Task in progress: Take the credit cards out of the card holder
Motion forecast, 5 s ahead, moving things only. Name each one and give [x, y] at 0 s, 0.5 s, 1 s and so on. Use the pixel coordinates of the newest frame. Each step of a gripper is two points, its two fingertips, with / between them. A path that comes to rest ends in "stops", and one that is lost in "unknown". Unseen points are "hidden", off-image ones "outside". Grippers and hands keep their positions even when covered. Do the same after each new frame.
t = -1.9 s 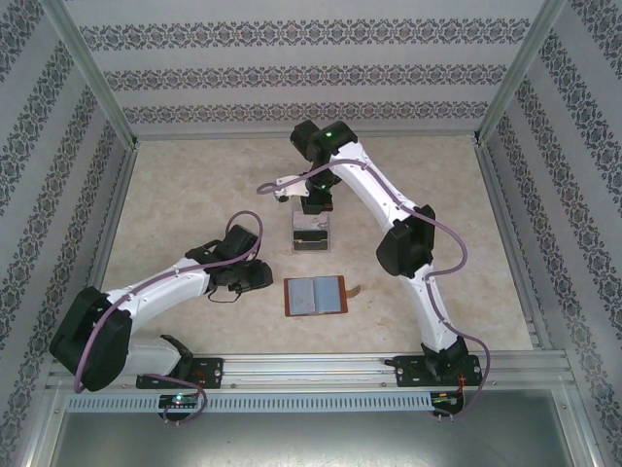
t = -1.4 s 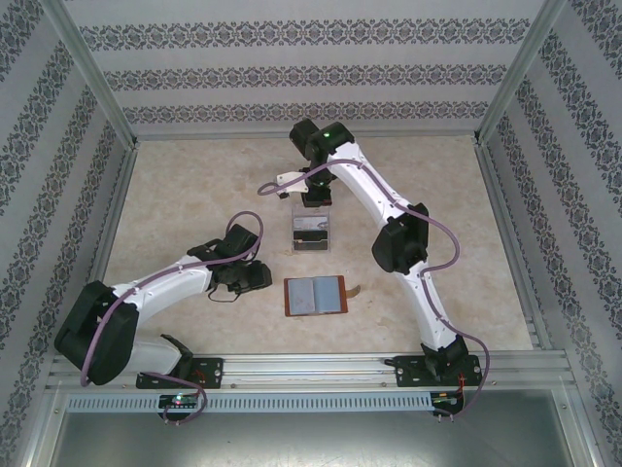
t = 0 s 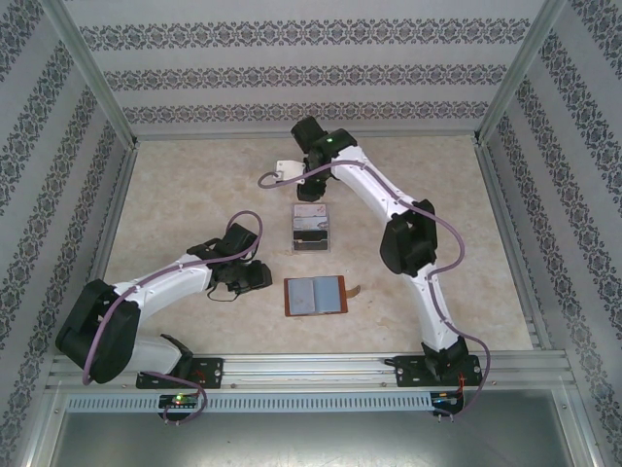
pale pink credit card: [302, 296] [302, 296] [302, 296] [302, 296] [302, 296] [302, 296] [306, 296] [310, 296] stops
robot's left gripper: [258, 284]/[268, 282] [261, 285]/[270, 283] [260, 281]/[269, 279] [248, 271]/[257, 268] [241, 273]/[250, 270] [241, 275]/[250, 272] [242, 278]/[251, 274] [243, 280]/[252, 277] [248, 278]/[257, 275] [256, 283]/[265, 280] [289, 288]/[293, 287]
robot's right gripper: [304, 196]/[305, 185] [310, 200]/[318, 193] [306, 250]/[314, 249] [291, 286]/[300, 287] [284, 296]/[294, 297] [288, 299]/[297, 300] [303, 300]/[314, 299] [309, 298]/[320, 296] [298, 300]/[308, 298] [303, 299]/[314, 297] [311, 298]/[316, 298]

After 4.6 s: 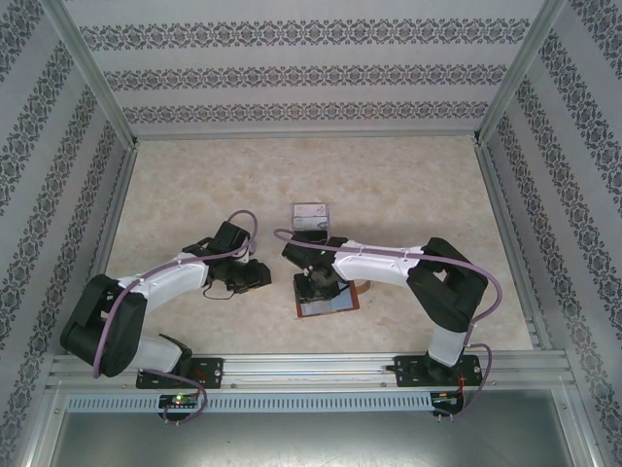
robot's left gripper: [261, 285]/[269, 282] [294, 289]/[297, 288] [303, 291]/[304, 290] stops
robot's right gripper: [305, 299]/[315, 297] [312, 298]/[316, 298] [314, 297]/[321, 297] [323, 294]/[335, 293] [335, 290]/[348, 289] [341, 285]/[353, 284] [322, 290]/[327, 291] [320, 290]/[326, 291] [325, 291]/[332, 292] stops

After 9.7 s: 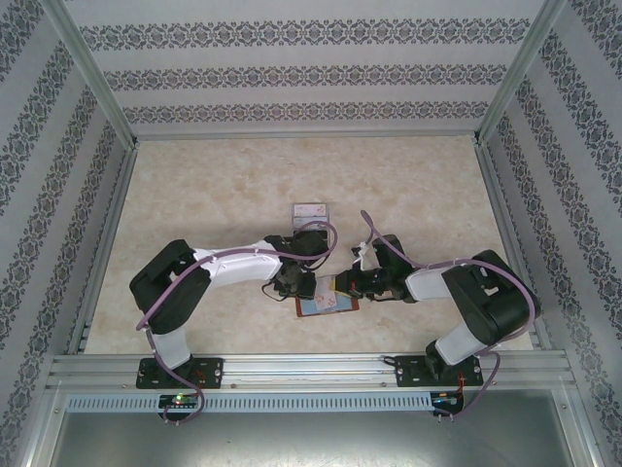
brown card holder with blue sleeves: [327, 295] [327, 295] [326, 295] [325, 295] [325, 296] [321, 296] [307, 297] stops
pale pink credit card: [325, 292] [340, 281] [352, 262] [350, 242] [341, 228] [328, 226] [320, 216] [314, 214] stops
robot's left gripper: [296, 295]/[306, 296] [296, 295]/[306, 296] [295, 295]/[305, 296] [293, 295]/[303, 297] [293, 295]/[303, 296] [291, 296]/[301, 297] [274, 296]/[283, 296] [266, 290]/[276, 289] [261, 292]/[271, 291] stops
robot's right gripper: [331, 287]/[332, 288] [348, 279]/[348, 279] [359, 258]/[360, 258] [359, 233]/[359, 233] [349, 223]/[349, 223] [338, 231]/[338, 231] [329, 219]/[329, 219] [318, 207]/[318, 206] [310, 198]/[310, 198] [305, 199]/[305, 198] [308, 209]/[308, 209]

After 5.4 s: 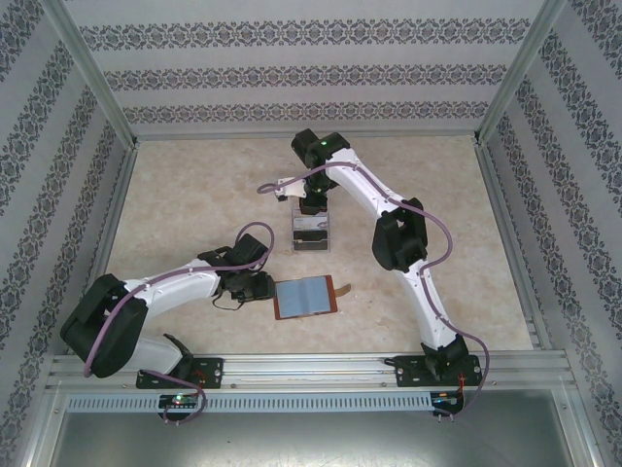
brown card holder with blue sleeves: [305, 297] [305, 297] [305, 297] [305, 297] [305, 297] [307, 298] [307, 298] [309, 298] [318, 297] [327, 296] [327, 296]
robot's left gripper: [261, 295]/[270, 293] [262, 295]/[271, 294] [263, 296]/[272, 294] [266, 298]/[272, 297] [266, 298]/[272, 297] [256, 291]/[261, 290] [245, 282]/[250, 280] [246, 286]/[250, 284] [246, 288]/[251, 286] [246, 288]/[251, 286] [233, 278]/[246, 275]
robot's right gripper: [307, 213]/[306, 211] [305, 208]/[305, 200] [305, 193]/[308, 182] [315, 207]/[321, 199] [314, 236]/[321, 231] [310, 274]/[319, 273] [277, 294]/[287, 294] [277, 301]/[288, 301] [293, 301]/[306, 300] [302, 299]/[316, 297] [315, 272]/[332, 271]

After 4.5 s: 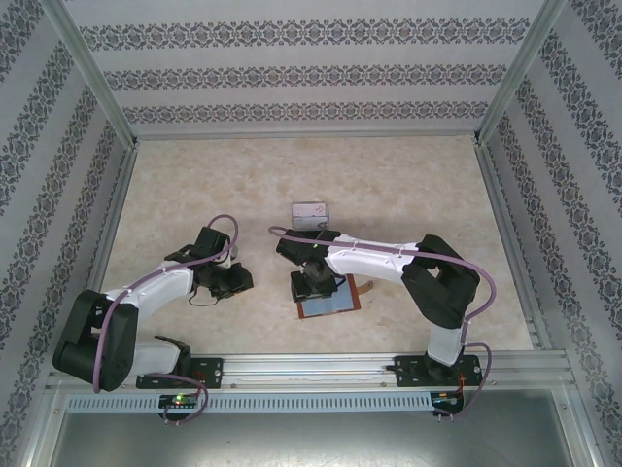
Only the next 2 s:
robot's left gripper: [246, 288]/[251, 286] [231, 277]/[246, 273] [188, 249]/[222, 242] [158, 240]/[191, 230] [165, 220]/[197, 213]
robot's right gripper: [302, 299]/[315, 297] [318, 269]/[336, 268] [394, 229]/[428, 233] [411, 218]/[444, 223] [403, 211]/[436, 212]

